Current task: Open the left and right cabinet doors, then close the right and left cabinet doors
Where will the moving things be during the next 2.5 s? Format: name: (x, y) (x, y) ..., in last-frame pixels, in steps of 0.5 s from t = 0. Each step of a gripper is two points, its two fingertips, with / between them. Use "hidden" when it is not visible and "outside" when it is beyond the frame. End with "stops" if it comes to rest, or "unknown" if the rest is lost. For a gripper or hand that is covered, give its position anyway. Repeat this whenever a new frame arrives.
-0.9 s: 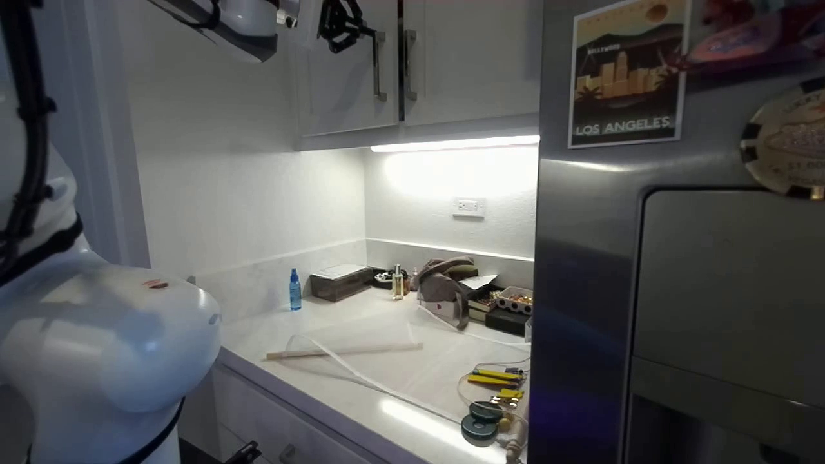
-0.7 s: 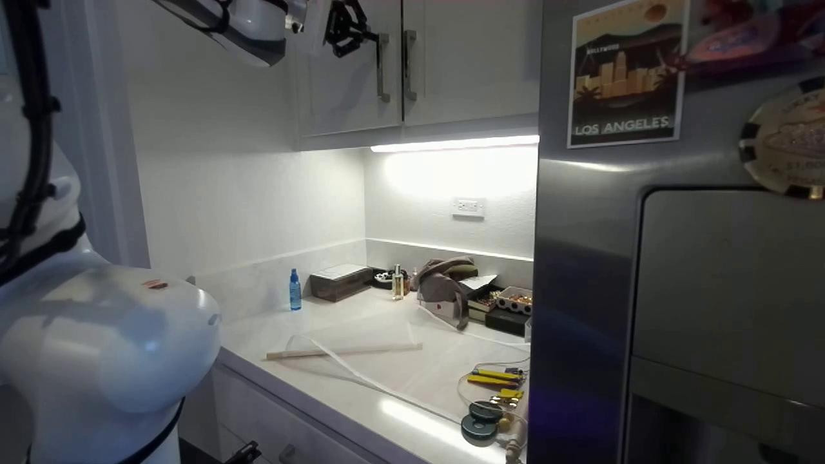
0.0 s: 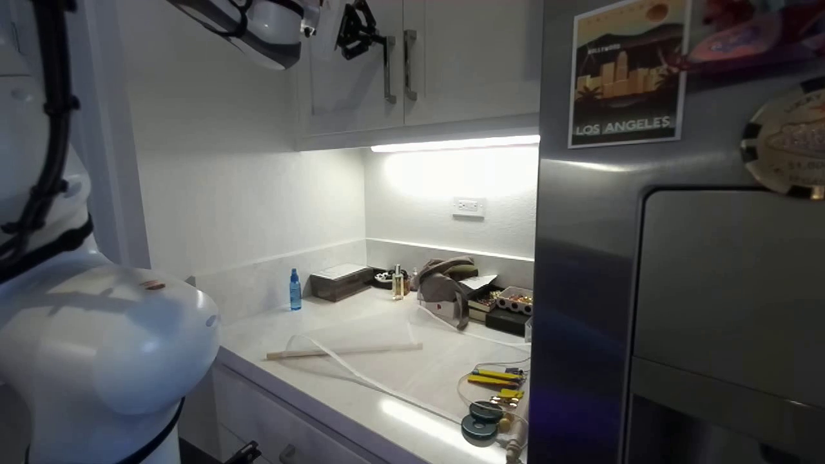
gripper: (383, 41)/(383, 42) (372, 45)/(372, 46) (330, 48)/(323, 53) (306, 33)/(277, 45) (259, 41)/(214, 50) (220, 43)/(167, 47)

